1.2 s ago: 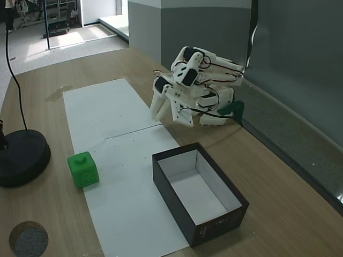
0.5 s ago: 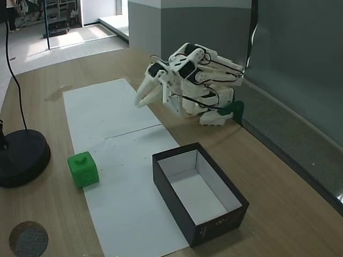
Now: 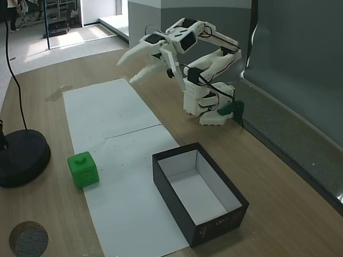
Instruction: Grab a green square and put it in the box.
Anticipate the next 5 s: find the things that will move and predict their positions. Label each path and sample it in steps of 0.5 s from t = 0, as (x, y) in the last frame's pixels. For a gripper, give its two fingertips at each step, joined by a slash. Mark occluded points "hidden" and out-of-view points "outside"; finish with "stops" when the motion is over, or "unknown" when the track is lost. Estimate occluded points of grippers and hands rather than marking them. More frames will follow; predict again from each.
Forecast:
green cube block: (83, 170) (83, 170) (83, 169) (84, 166) (86, 155) (121, 148) (177, 144) (196, 155) (195, 169) (194, 184) (194, 190)
gripper: (128, 84)/(118, 70) (109, 125)/(79, 126) (97, 155)/(68, 162) (90, 160)/(63, 167) (92, 163)/(77, 167) (109, 71)/(93, 60) (200, 124)/(199, 126) (199, 152)/(197, 158) (202, 154)/(200, 161) (199, 149)/(198, 153) (127, 65)/(124, 62)

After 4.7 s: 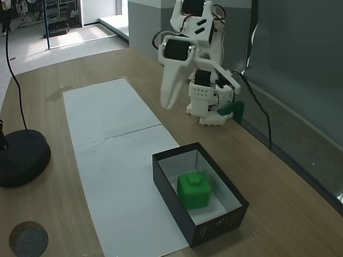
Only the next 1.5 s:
gripper: (168, 111)/(166, 110) (130, 54)/(127, 50) (140, 48)/(138, 44) (141, 53)/(139, 49)

